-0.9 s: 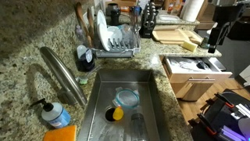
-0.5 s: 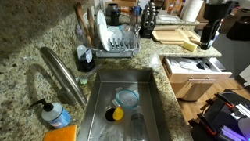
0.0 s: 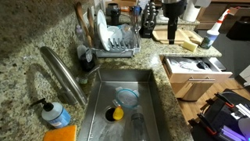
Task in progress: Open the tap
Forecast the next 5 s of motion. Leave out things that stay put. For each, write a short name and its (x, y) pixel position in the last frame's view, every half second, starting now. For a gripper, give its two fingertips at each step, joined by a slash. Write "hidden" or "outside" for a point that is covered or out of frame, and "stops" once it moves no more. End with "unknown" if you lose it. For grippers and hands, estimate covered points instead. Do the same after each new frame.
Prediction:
black two-finger robot gripper: (171, 43)/(172, 38) (166, 42)/(166, 37) (147, 46)/(150, 40) (137, 51)/(140, 44) (134, 52)/(137, 45) (129, 56)/(131, 49) (124, 60)/(126, 54) (120, 58)/(122, 53) (110, 57)/(111, 51) (87, 70)/(90, 64) (82, 70)/(85, 64)

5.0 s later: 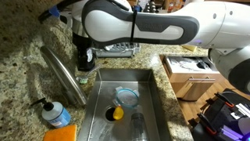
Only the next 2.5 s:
black two-finger robot gripper: (82, 70)/(85, 64) (78, 72)/(82, 65) (75, 74)/(79, 67) (73, 71)/(77, 65) (73, 73)/(77, 66) (74, 76)/(78, 69)

